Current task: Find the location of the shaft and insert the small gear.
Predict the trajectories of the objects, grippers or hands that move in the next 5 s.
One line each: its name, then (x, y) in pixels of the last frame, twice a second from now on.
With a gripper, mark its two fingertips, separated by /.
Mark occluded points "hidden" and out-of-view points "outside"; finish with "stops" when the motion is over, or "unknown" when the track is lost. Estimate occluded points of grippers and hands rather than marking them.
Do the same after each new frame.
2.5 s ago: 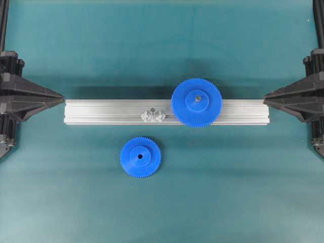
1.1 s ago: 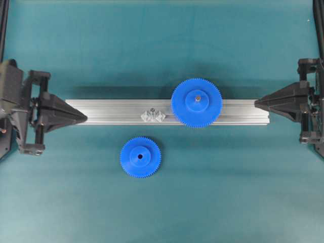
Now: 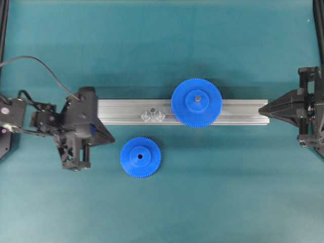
robot's left gripper: (113, 140)/(113, 142) (127, 148)/(127, 150) (137, 151)/(136, 153) (143, 153)/(143, 155) (144, 152)/(144, 154) (147, 147)/(145, 162) (148, 139)/(143, 172) (149, 141)/(145, 173) (148, 141)/(144, 173) (143, 147)/(140, 169) (141, 146)/(138, 168)

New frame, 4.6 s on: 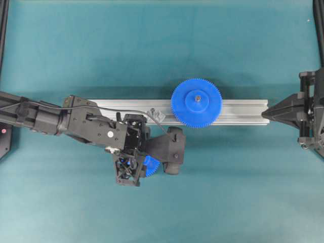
small blue gear: (140, 157) (139, 156) (138, 155) (138, 152) (147, 132) (152, 116) (154, 113) (155, 113) (155, 112) (154, 111) (153, 110)
robot's left gripper: (142, 147)/(139, 169) (142, 146)/(139, 168) (143, 144)/(140, 167) (144, 139)/(139, 162) (152, 117)/(147, 141) (157, 101)/(152, 125) (160, 99)/(155, 123) (160, 100)/(155, 123) (160, 100)/(155, 123) (157, 94)/(153, 117) (154, 94)/(150, 117)

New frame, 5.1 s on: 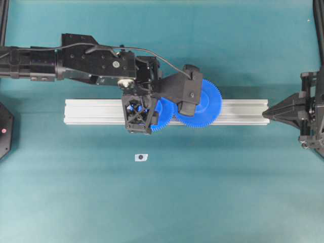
robot's left gripper: (154, 94)/(151, 117) (157, 93)/(153, 116) (158, 93)/(154, 116) (159, 93)/(155, 119) (160, 94)/(156, 121) (160, 93)/(156, 120) (160, 92)/(155, 119) (149, 90)/(145, 118) (142, 86)/(138, 116) (136, 84)/(134, 114) (130, 80)/(128, 111)

